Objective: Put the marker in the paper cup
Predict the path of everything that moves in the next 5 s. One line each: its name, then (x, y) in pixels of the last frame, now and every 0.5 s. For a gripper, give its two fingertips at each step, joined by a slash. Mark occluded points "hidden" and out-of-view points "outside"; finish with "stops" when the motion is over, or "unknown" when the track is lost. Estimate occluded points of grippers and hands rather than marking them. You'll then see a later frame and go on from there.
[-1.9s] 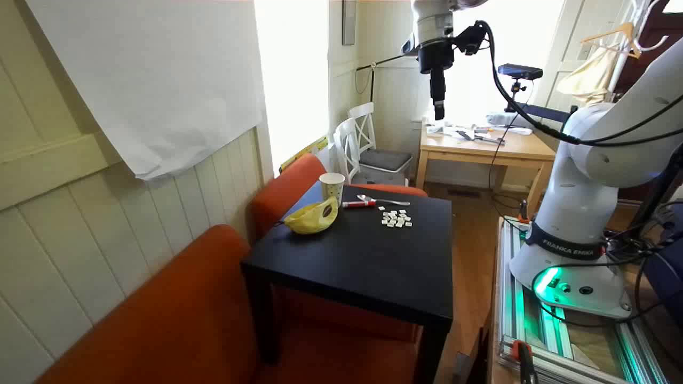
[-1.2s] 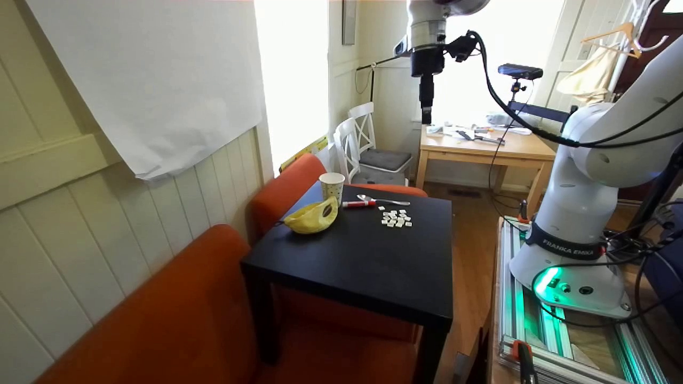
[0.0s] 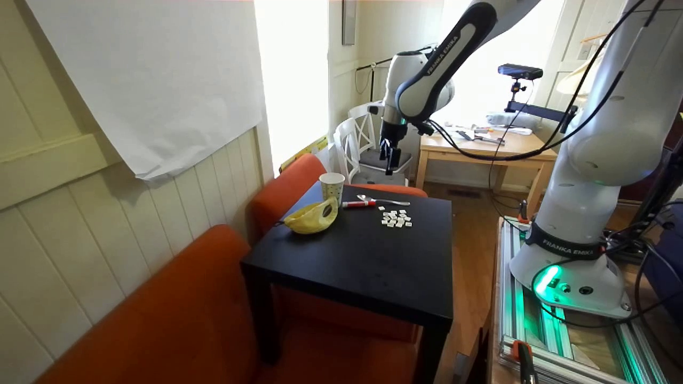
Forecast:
red and white marker: (359, 204) (359, 204) (359, 204) (359, 204) (359, 204) (359, 204) (359, 205) (357, 189) (353, 157) (347, 135) (339, 145)
gripper: (382, 160)/(388, 174) (384, 165)/(390, 180) (377, 187)/(386, 201) (368, 193)/(377, 207) (366, 193)/(373, 205) (368, 196)/(373, 205) (370, 202)/(374, 207) (368, 196)/(370, 199) (367, 145)/(369, 149) (353, 123)/(356, 128) (343, 133)/(347, 136)

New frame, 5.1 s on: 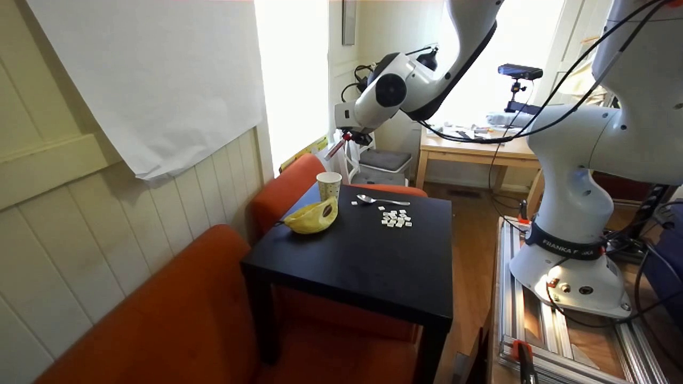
red and white marker: (337, 147) (336, 150) (333, 155) (334, 155) (334, 156) (334, 156) (333, 156) (333, 158) (332, 162) (331, 167) (332, 173)
gripper: (344, 135)/(348, 138) (341, 139)/(345, 142) (337, 142)/(341, 145) (337, 141)/(342, 143) (337, 141)/(341, 143) (336, 140)/(341, 142) (335, 137)/(340, 139) (335, 141)/(340, 143) (333, 150)/(338, 152) (335, 144)/(340, 146) (337, 152)/(342, 153)

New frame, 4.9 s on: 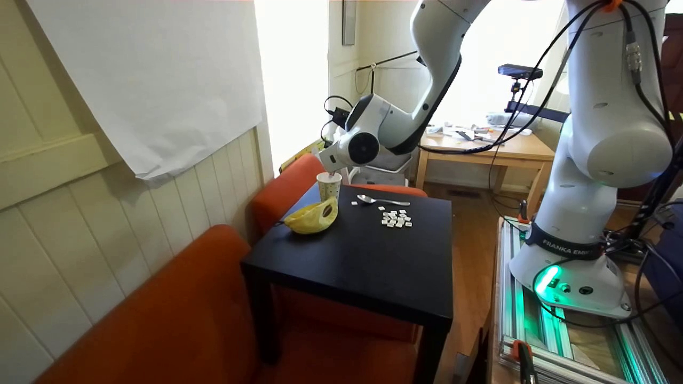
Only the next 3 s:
red and white marker: (332, 172) (333, 177) (333, 182) stops
gripper: (337, 149)/(341, 151) (337, 157)/(342, 158) (335, 162)/(340, 163) (331, 164)/(340, 167) (323, 160)/(344, 167) (327, 151)/(351, 160) (349, 151)/(374, 160)

